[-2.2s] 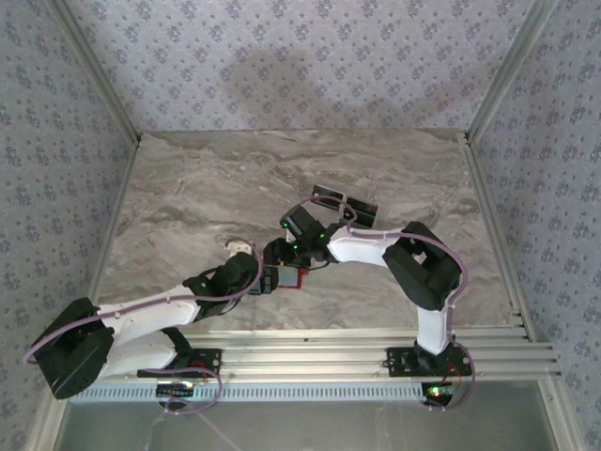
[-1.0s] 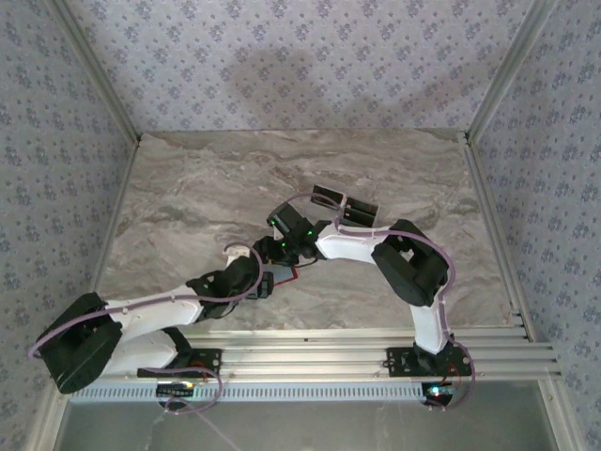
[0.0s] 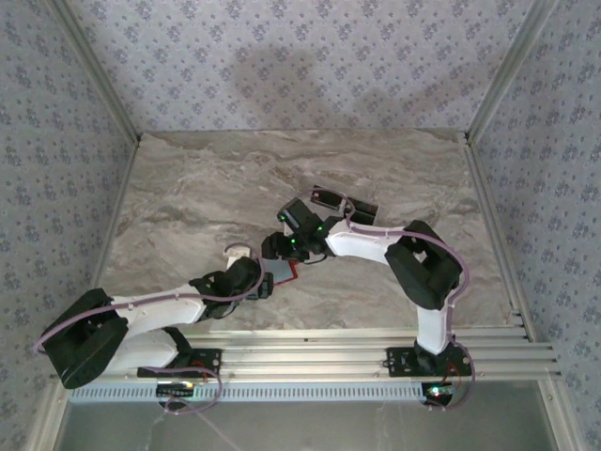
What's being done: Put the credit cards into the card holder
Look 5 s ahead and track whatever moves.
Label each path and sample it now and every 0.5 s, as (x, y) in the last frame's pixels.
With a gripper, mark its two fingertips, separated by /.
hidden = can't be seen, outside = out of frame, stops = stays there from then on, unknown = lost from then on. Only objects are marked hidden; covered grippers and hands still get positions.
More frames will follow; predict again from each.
red card holder: (279, 270) (275, 272) (271, 273) (268, 275) (265, 276) stops
robot's left gripper: (234, 278)/(265, 278) (234, 278)/(265, 278) (231, 272)/(263, 271) (211, 271)/(243, 264) (198, 275)/(231, 264) (194, 272)/(227, 260) (199, 269)/(230, 255) (214, 265)/(244, 255) (223, 264)/(253, 254) (224, 263)/(255, 255) (228, 260)/(260, 254)
robot's right gripper: (265, 254)/(281, 256) (267, 260)/(282, 261) (265, 261)/(281, 263) (253, 272)/(269, 272) (242, 272)/(258, 272) (232, 280)/(248, 279) (269, 231)/(284, 231) (335, 233)/(352, 234) (349, 233)/(366, 232) (344, 234)/(358, 230) (345, 239)/(356, 235)

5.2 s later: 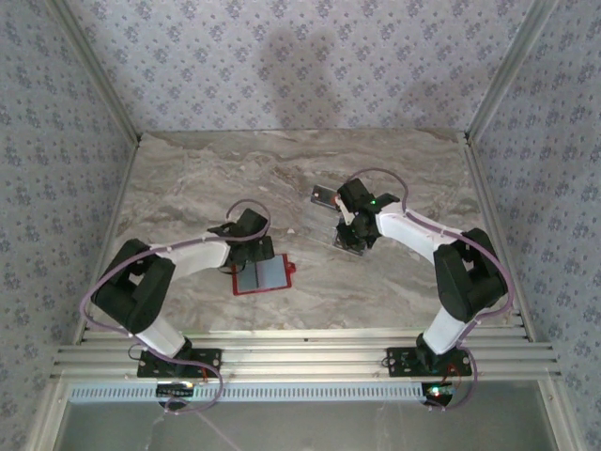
black credit card with gold markings: (350, 243) (350, 243) (350, 243) (348, 243) (345, 243) (342, 241) (341, 241) (341, 240) (341, 240) (340, 240) (339, 231)
robot's left gripper: (235, 256)/(265, 249) (265, 241)/(295, 235) (252, 226)/(282, 218) (243, 233)/(273, 224) (242, 234)/(272, 225) (242, 234)/(272, 225) (242, 233)/(272, 225) (242, 234)/(272, 225) (241, 234)/(271, 226) (241, 234)/(271, 226) (236, 236)/(267, 229)
robot's right gripper: (347, 242)/(356, 238) (347, 240)/(357, 235) (348, 237)/(357, 231) (350, 239)/(356, 234) (347, 238)/(348, 237) (343, 237)/(343, 236) (340, 242)/(344, 239) (337, 237)/(342, 233) (338, 237)/(342, 234) (339, 237)/(340, 237) (338, 227)/(338, 226)

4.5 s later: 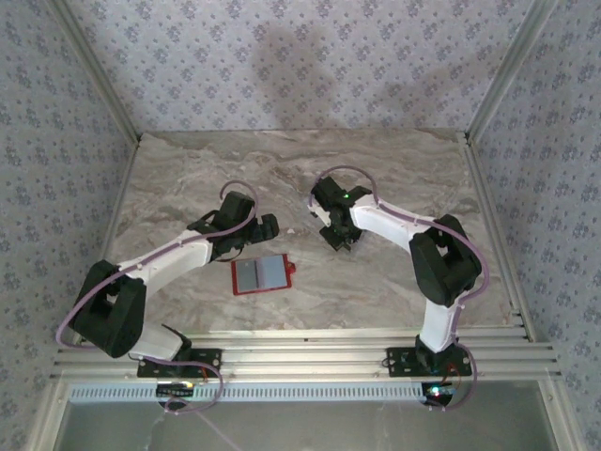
black credit card with gold markings: (340, 240) (339, 231) (305, 229) (272, 255) (266, 264) (264, 268) (263, 269) stops
robot's left gripper: (241, 234)/(271, 226) (236, 236)/(267, 229) (214, 269)/(247, 264) (203, 282)/(236, 277) stops
robot's right gripper: (339, 237)/(340, 237) (338, 227)/(339, 227) (308, 228)/(309, 227) (277, 252)/(277, 252) (271, 262)/(271, 262) (269, 265)/(270, 265) (269, 265)/(269, 265) (270, 267)/(270, 267) stops

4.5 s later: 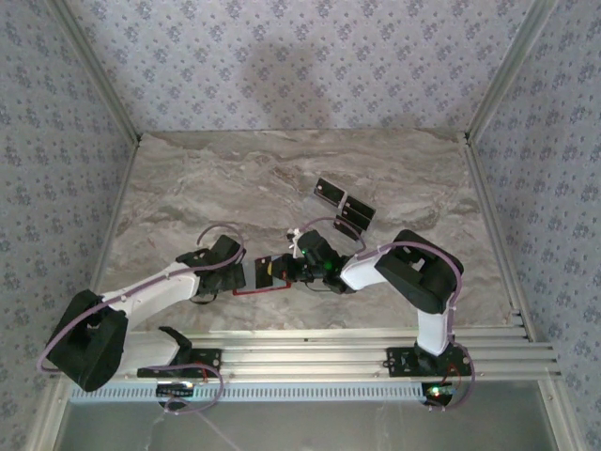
robot's left gripper: (200, 284)/(234, 277) (200, 284)/(234, 277) (200, 284)/(234, 278) (200, 284)/(234, 278) (200, 284)/(233, 278) (200, 284)/(233, 278) (200, 284)/(234, 278) (198, 270)/(231, 260) (195, 276)/(228, 266) (197, 283)/(230, 273) (199, 284)/(232, 274)

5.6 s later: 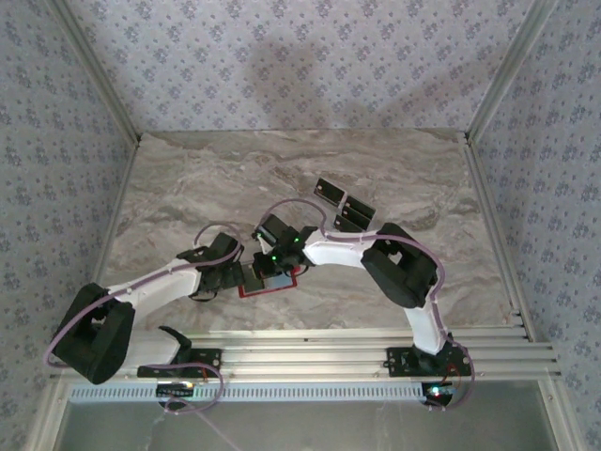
robot's left gripper: (200, 285)/(233, 276) (199, 278)/(232, 269) (199, 277)/(232, 268) (202, 273)/(235, 264) (207, 273)/(240, 267) (210, 272)/(243, 265) stops
robot's right gripper: (258, 273)/(259, 272) (266, 270)/(268, 270) (259, 276)/(260, 275) (273, 271)/(275, 270) (281, 266)/(289, 265) (293, 275)/(305, 276) (292, 280)/(304, 282) (294, 282)/(303, 283) (293, 284)/(300, 285) (297, 283)/(298, 283) (290, 276)/(291, 276)

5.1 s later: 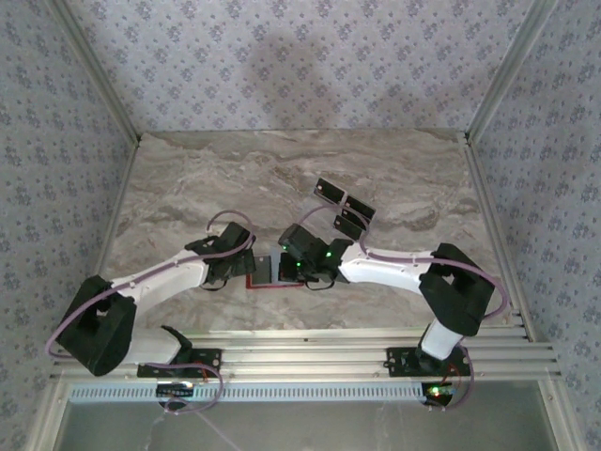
black credit card with gold markings: (347, 227) (347, 227) (347, 227) hidden (347, 227) (347, 227) (347, 229) (345, 229) (344, 234) (344, 242) (345, 248)
robot's left gripper: (211, 268)/(244, 261) (200, 265)/(233, 252) (196, 267)/(229, 254) (206, 269)/(240, 261) (212, 265)/(245, 258) (212, 265)/(246, 258) (212, 266)/(246, 258) (212, 265)/(246, 259) (212, 266)/(245, 259) (224, 266)/(257, 260) (238, 264)/(269, 258)
robot's right gripper: (284, 272)/(284, 272) (254, 272)/(258, 273) (249, 261)/(264, 260) (322, 225)/(337, 223) (340, 219)/(354, 214) (340, 223)/(350, 217) (345, 223)/(350, 220) (344, 223)/(345, 223) (340, 218)/(340, 217) (339, 219)/(339, 219) (348, 246)/(348, 245)

